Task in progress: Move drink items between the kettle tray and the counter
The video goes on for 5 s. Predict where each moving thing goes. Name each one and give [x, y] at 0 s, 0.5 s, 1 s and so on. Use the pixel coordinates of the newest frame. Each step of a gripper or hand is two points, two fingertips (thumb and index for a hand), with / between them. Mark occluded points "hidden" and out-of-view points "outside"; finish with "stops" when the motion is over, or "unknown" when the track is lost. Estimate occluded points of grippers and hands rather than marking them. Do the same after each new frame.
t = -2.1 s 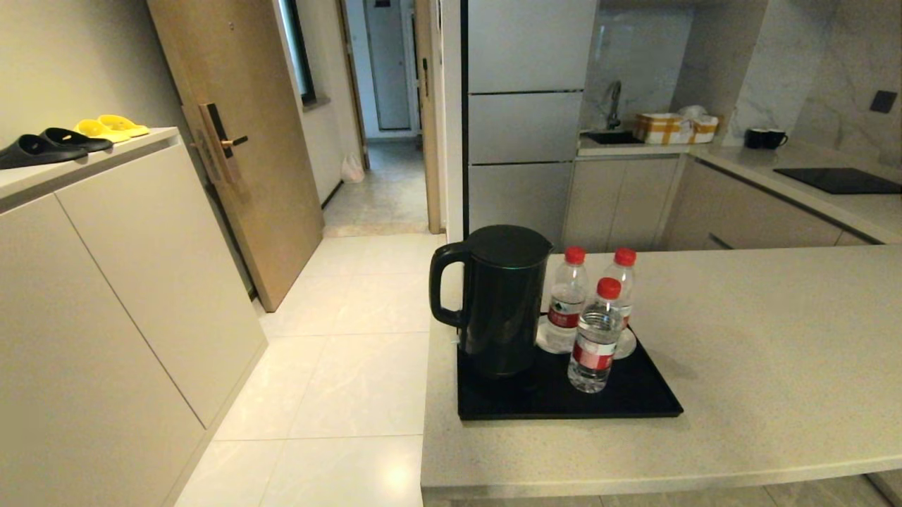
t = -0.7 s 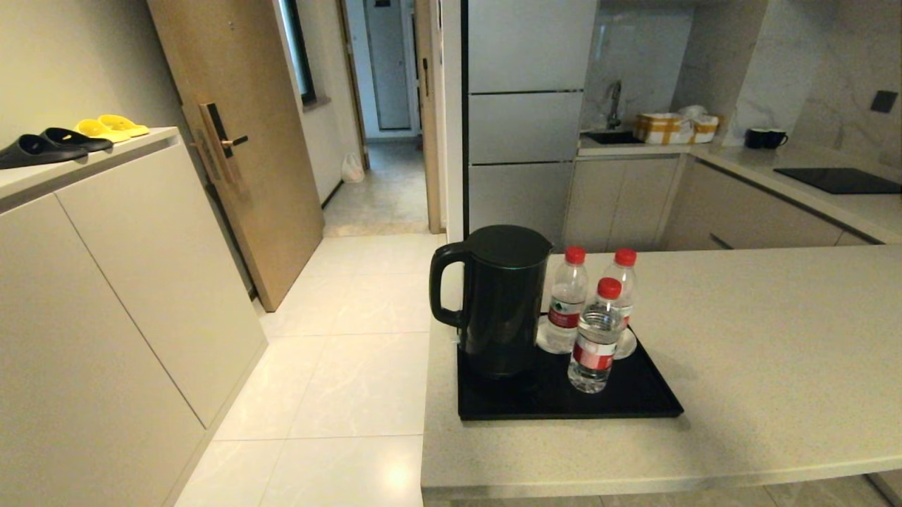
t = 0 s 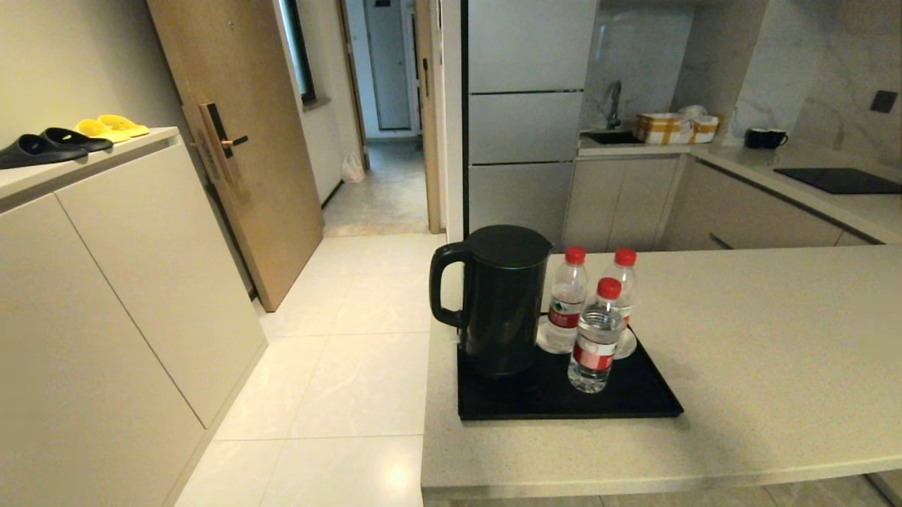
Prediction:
clear water bottle with red cap: [596, 338] [596, 338] [596, 338] [596, 338] [596, 338] [596, 338] [596, 338] [596, 338] [596, 338] [599, 340] [650, 347]
robot's right gripper: outside outside outside [701, 375]/[703, 374] [597, 336]/[622, 328] [591, 355]/[639, 341] [578, 350]/[631, 338] [564, 356]/[617, 346] [561, 353]/[615, 345] [575, 349]/[603, 346] [592, 339]/[621, 336]

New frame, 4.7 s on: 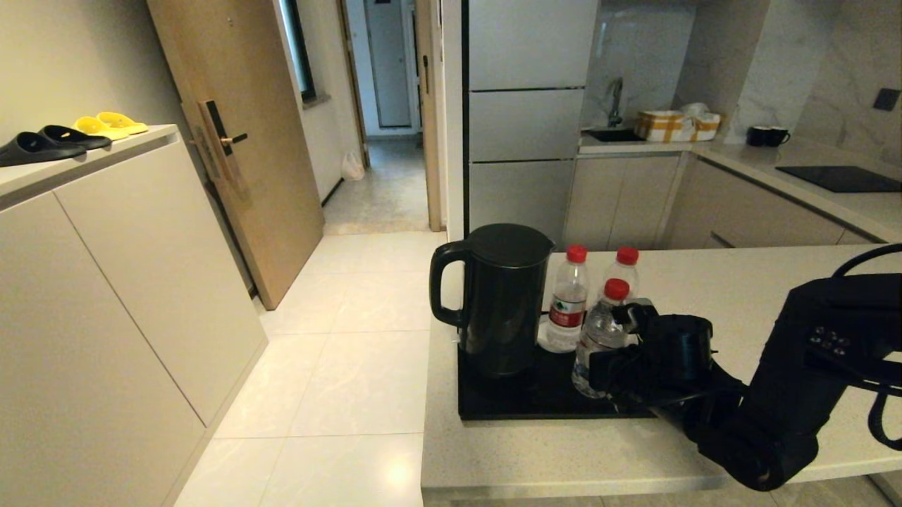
clear water bottle with red cap: [602, 342] [692, 350] [783, 359] [811, 364] [797, 366] stops
robot's right gripper: [579, 351]/[606, 348] [621, 315]/[652, 313] [775, 328]/[821, 339] [758, 379]/[799, 389] [755, 370]/[793, 380] [742, 374]/[804, 390] [739, 379]/[818, 387] [751, 300]/[845, 300] [684, 279]/[724, 281] [632, 288]/[634, 288] [628, 298]/[630, 298]

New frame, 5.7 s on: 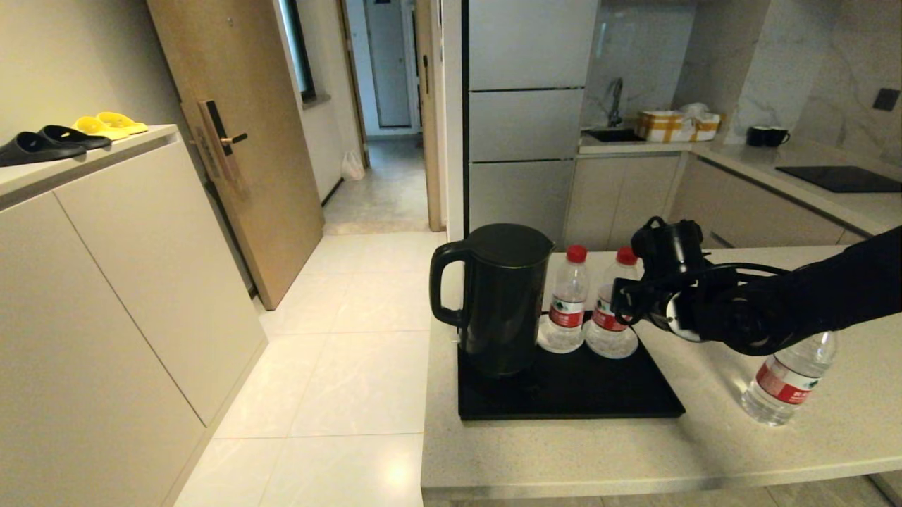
clear water bottle with red cap: [615, 301] [615, 301] [615, 301] [615, 301] [617, 301] [673, 283] [764, 252] [837, 227] hidden hidden hidden
robot's right gripper: [611, 294]/[658, 300] [600, 278]/[657, 286] [594, 280]/[652, 288] [593, 281]/[650, 290] [594, 287]/[648, 295] [611, 283]/[641, 287] [644, 252]/[677, 257] [853, 208]/outside outside outside outside

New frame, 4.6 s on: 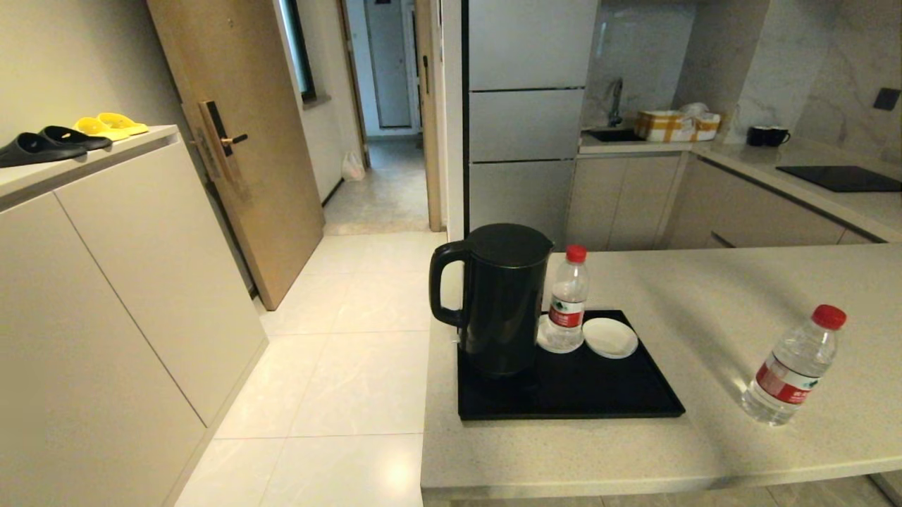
robot's right gripper: outside outside outside outside [899, 309]/outside [896, 292]/outside outside outside stops

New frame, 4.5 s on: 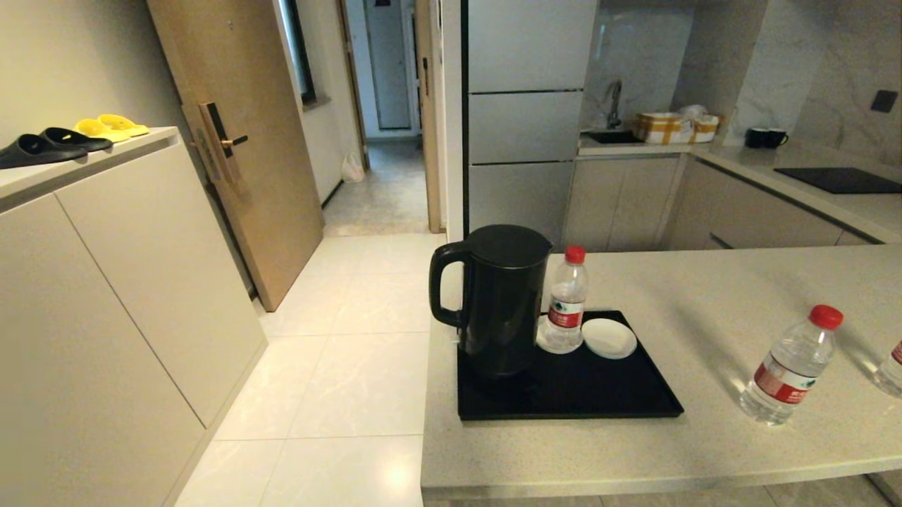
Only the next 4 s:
human hand on the left: outside outside outside [375, 99]/[374, 103] [370, 108]/[369, 113] [367, 115]/[365, 119] [354, 126]/[351, 131] [339, 140]/[336, 145] [330, 148]/[327, 154]
human hand on the right: outside outside outside [416, 96]/[419, 100] [414, 101]/[416, 105] [409, 110]/[413, 114] [404, 120]/[409, 125] [399, 137]/[405, 143] [396, 146]/[403, 154]

